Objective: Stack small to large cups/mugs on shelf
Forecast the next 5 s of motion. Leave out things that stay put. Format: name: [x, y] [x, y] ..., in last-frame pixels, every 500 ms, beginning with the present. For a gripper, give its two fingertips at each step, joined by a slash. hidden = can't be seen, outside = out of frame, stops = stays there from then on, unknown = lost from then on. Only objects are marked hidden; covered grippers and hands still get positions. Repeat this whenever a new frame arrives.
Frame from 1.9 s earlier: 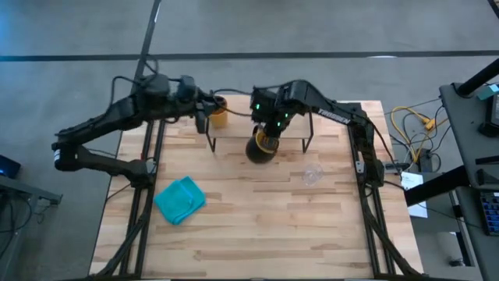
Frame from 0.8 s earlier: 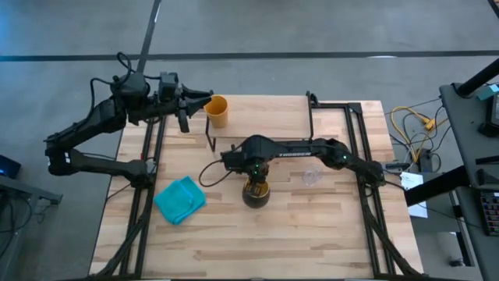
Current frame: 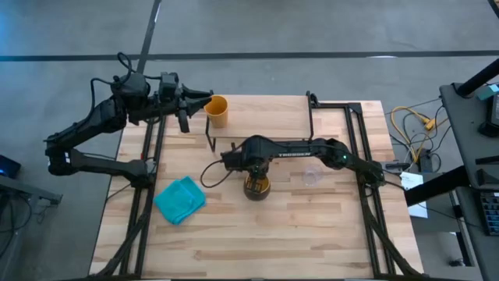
black mug with yellow interior: [257, 187] [260, 187] [260, 188] [260, 188] [260, 188] [260, 187] [257, 184] [253, 181] [254, 168] [258, 149] [261, 130]
robot's left gripper: [211, 95]/[212, 98] [215, 97]/[216, 99] [216, 97]/[217, 100] [216, 97]/[217, 100] [213, 96]/[214, 99] [211, 95]/[212, 99] [211, 95]/[212, 99] [211, 95]/[212, 99] [216, 105]/[217, 108] [227, 113]/[228, 116] [236, 118]/[237, 120]
robot's right gripper: [260, 173]/[260, 173] [264, 174]/[264, 174] [264, 177]/[265, 172] [263, 178]/[265, 174] [265, 180]/[267, 176] [269, 181]/[271, 178] [270, 179]/[271, 179] [261, 172]/[261, 172] [262, 154]/[262, 153] [268, 133]/[268, 133] [274, 120]/[274, 119]

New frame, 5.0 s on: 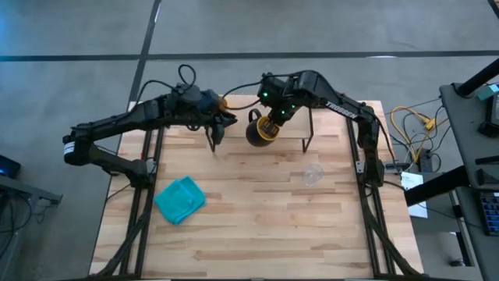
black mug with yellow interior: [261, 130] [264, 127] [266, 124] [265, 120] [264, 118] stops
robot's left gripper: [236, 118]/[237, 120] [247, 122]/[248, 125] [251, 124]/[252, 127] [250, 120]/[251, 123] [249, 120]/[250, 122] [249, 119]/[251, 121] [249, 120]/[250, 122] [249, 118]/[250, 121] [250, 111]/[251, 113] [243, 100]/[245, 102] [243, 100]/[244, 103]
robot's right gripper: [274, 120]/[274, 119] [276, 115]/[276, 115] [276, 113]/[276, 113] [272, 108]/[272, 108] [268, 105]/[268, 104] [268, 104]/[268, 104] [268, 107]/[268, 107] stops

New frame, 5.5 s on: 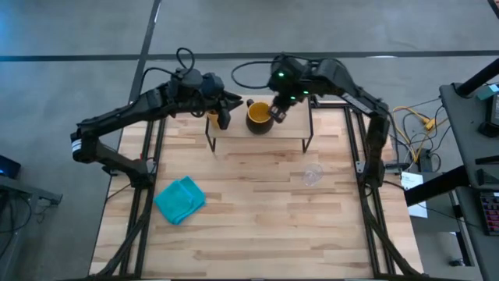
robot's left gripper: [241, 98]/[243, 101] [226, 90]/[228, 93] [216, 89]/[217, 92] [216, 93]/[217, 97] stops
robot's right gripper: [273, 105]/[275, 102] [289, 119]/[291, 117] [295, 158]/[297, 157] [307, 173]/[310, 172] [299, 178]/[302, 177] [306, 178]/[309, 177] [306, 177]/[309, 176] [304, 177]/[307, 176] [307, 180]/[310, 179] [311, 180]/[311, 180] [301, 170]/[301, 170]

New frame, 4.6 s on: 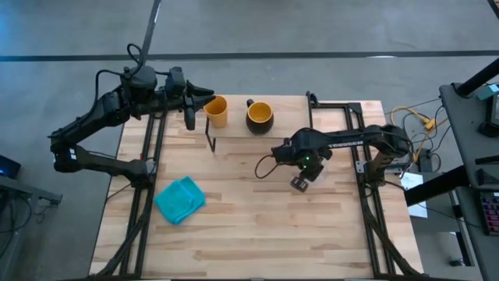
robot's left gripper: [214, 93]/[216, 96] [215, 93]/[216, 96] [218, 96]/[219, 99] [256, 116]/[256, 119] [271, 120]/[272, 123] [281, 121]/[282, 124] [284, 119]/[285, 122] stops
robot's right gripper: [314, 180]/[314, 180] [297, 164]/[297, 164] [293, 147]/[293, 147] [296, 132]/[296, 132] [298, 129]/[298, 129] [300, 127]/[300, 127] stops

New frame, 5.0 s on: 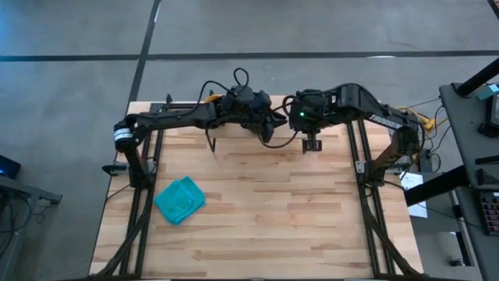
robot's left gripper: [286, 118]/[287, 121] [272, 101]/[272, 103] [249, 90]/[249, 94] [243, 89]/[243, 93] [242, 87]/[242, 91] [241, 87]/[241, 91] [241, 87]/[241, 91] [241, 87]/[241, 91] [238, 89]/[237, 93] [221, 84]/[220, 88] [208, 88]/[207, 92]
robot's right gripper: [301, 124]/[301, 124] [303, 121]/[303, 121] [298, 127]/[298, 127] [296, 125]/[296, 125] [294, 124]/[294, 124] [293, 125]/[293, 125] [292, 121]/[292, 121] [295, 122]/[295, 122] [296, 121]/[296, 117] [293, 113]/[294, 110] [293, 104]/[295, 100]

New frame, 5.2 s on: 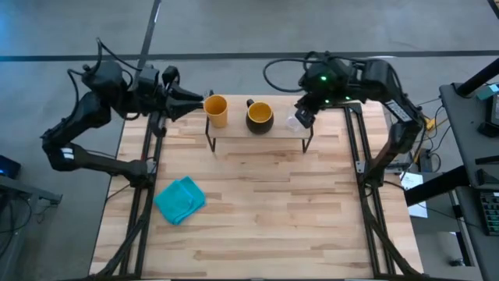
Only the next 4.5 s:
robot's left gripper: [204, 98]/[203, 102] [179, 99]/[178, 103] [156, 89]/[155, 93] [161, 101]/[160, 105] [172, 124]/[170, 127] [181, 145]/[179, 149] [188, 152]/[186, 155] [190, 156]/[188, 159] [196, 158]/[194, 161] [197, 158]/[196, 161]
robot's right gripper: [296, 105]/[298, 103] [310, 103]/[312, 99] [352, 102]/[352, 99] [337, 120]/[338, 116] [331, 127]/[331, 124] [315, 148]/[314, 145] [311, 159]/[309, 157] [308, 163]/[307, 160] stops

